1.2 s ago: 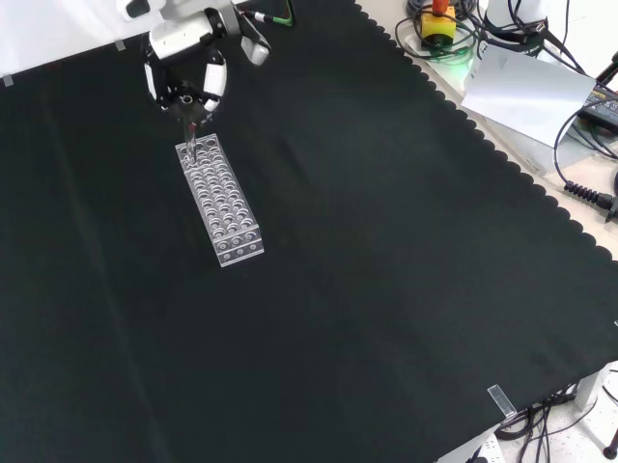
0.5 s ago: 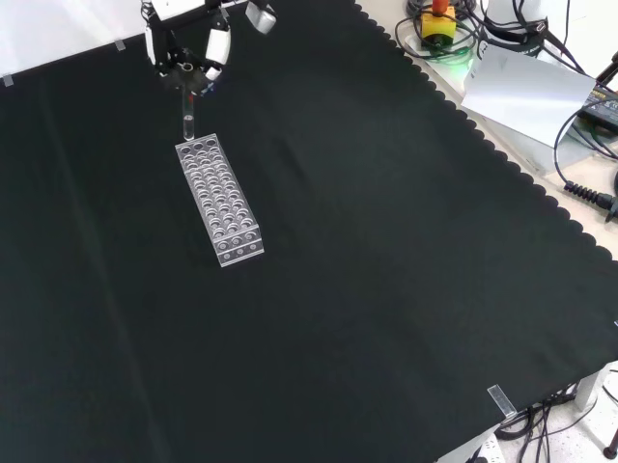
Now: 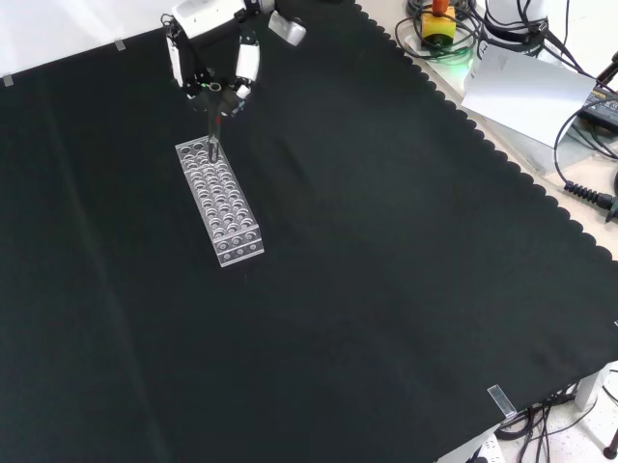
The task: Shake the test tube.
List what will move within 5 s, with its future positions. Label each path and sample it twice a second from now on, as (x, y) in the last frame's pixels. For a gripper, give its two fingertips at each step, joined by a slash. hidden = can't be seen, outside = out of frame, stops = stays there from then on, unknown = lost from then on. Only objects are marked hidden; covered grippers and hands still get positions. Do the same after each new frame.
clear test tube: (214, 123) (204, 96) (193, 68) (183, 41) (192, 61) (212, 102) (212, 102) (199, 76) (186, 50) (189, 58) (196, 76)
black and white robot gripper: (209, 104)/(221, 104) (198, 76)/(210, 76) (187, 48)/(199, 47) (178, 21)/(190, 20) (186, 41)/(198, 40) (205, 80)/(217, 79) (206, 80)/(218, 79) (193, 55)/(205, 54) (180, 30)/(192, 29) (183, 39)/(195, 37) (190, 56)/(202, 54)

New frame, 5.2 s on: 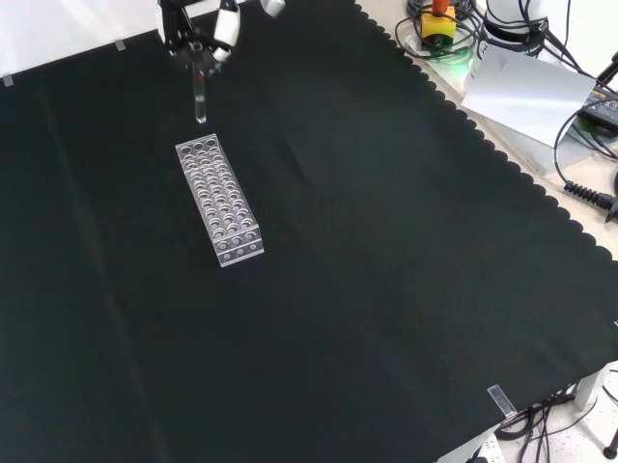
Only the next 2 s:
clear test tube: (199, 83) (204, 95) (209, 108) (197, 75) (185, 41)
black and white robot gripper: (192, 63)/(205, 61) (197, 74)/(210, 73) (202, 86)/(214, 84) (190, 55)/(202, 53) (179, 22)/(191, 21)

